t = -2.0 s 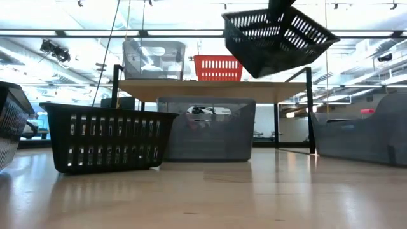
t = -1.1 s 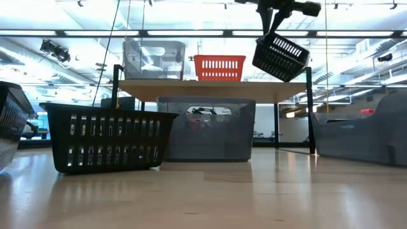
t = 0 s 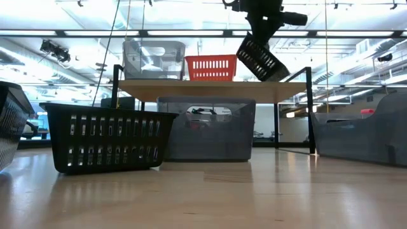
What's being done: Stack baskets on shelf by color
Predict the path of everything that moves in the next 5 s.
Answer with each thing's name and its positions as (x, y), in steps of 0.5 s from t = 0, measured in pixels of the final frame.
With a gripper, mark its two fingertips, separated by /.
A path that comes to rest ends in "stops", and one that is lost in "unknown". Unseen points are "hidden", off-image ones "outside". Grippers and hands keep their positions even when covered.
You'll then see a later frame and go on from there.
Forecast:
black slotted basket: (262, 60) (270, 68) stops
robot's left gripper: outside outside outside outside outside outside outside (220, 7)/(219, 5) (207, 89)/(207, 86) (201, 92)/(201, 87) (199, 137)/(201, 137)
robot's right gripper: (259, 50)/(255, 48) (260, 49)/(251, 44) (272, 43)/(263, 42) (280, 54)/(272, 55) (266, 70)/(261, 70) (258, 70)/(253, 69) (254, 55)/(249, 55) outside/(282, 8) outside stops

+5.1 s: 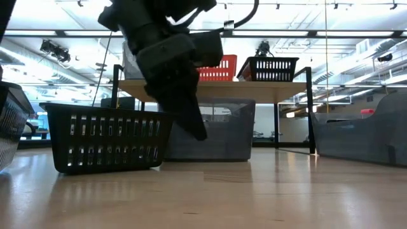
black slotted basket: (268, 70) (268, 70) (268, 70) (268, 70) (268, 70) (268, 70) (268, 70) (268, 70) (272, 70) (279, 69) (279, 69)
orange slotted basket: (211, 69) (211, 69) (211, 69) (211, 69) (211, 69) (213, 69) (216, 69) (216, 69) (221, 68) (228, 67) (228, 67)
translucent gray bin: (206, 129) hidden hidden hidden (171, 7) (158, 25) (158, 46) (160, 47) (163, 45) (162, 48) (157, 53)
robot's left gripper: (201, 136)/(202, 135) (231, 82)/(231, 82) outside outside outside (165, 14)/(165, 14) (161, 36)/(160, 36) (165, 33)/(164, 33) (162, 26)/(161, 26) (160, 29)/(159, 29) (150, 37)/(149, 36)

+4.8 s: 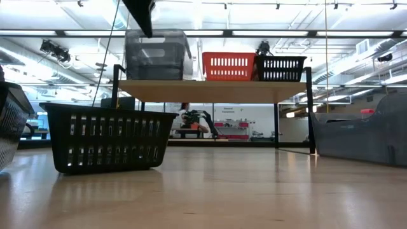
robot's left gripper: (150, 37)/(149, 37) (148, 35)/(147, 33) (148, 23)/(146, 21) outside outside (236, 1)/outside (231, 5)/(231, 4) outside outside outside outside
robot's right gripper: outside outside (315, 23)/(303, 29) (341, 26)/(326, 38) outside/(389, 73) outside outside outside/(388, 56) (264, 14)/(243, 26) (167, 38)/(148, 46) (142, 130)/(124, 126)

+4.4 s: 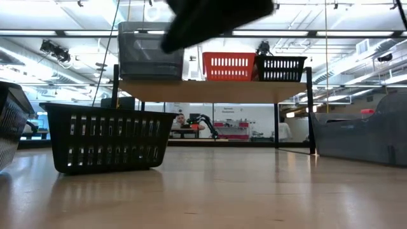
black slotted basket: (109, 138) (109, 138) (109, 138) (109, 138) (113, 135) (151, 120) (215, 27) (240, 37) (265, 47) (279, 53) (275, 58)
robot's right gripper: (185, 42)/(166, 48) (145, 115)/(126, 113) (157, 165)/(149, 160) (136, 95)/(129, 94) (147, 141)/(139, 134) (179, 158)/(178, 157) (242, 31)/(241, 32) (265, 11)/(264, 11) (280, 43)/(280, 44) (289, 62)/(288, 62) (285, 62)/(283, 62)

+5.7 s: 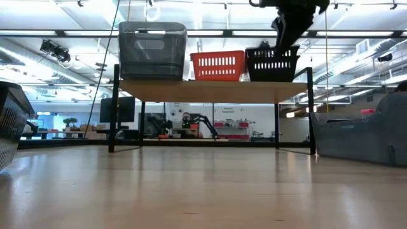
robot's right gripper: (279, 55)/(276, 56) (288, 12)/(283, 23) outside outside outside outside (304, 68)/(292, 93) outside/(283, 13) outside/(381, 18) outside outside

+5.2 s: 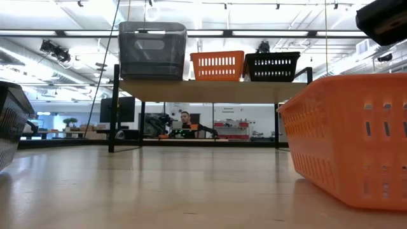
orange slotted basket: (362, 141) (388, 70) (369, 139) (369, 139) (369, 139) (369, 139) (366, 138) (343, 138) (316, 129) (275, 68) (219, 1)

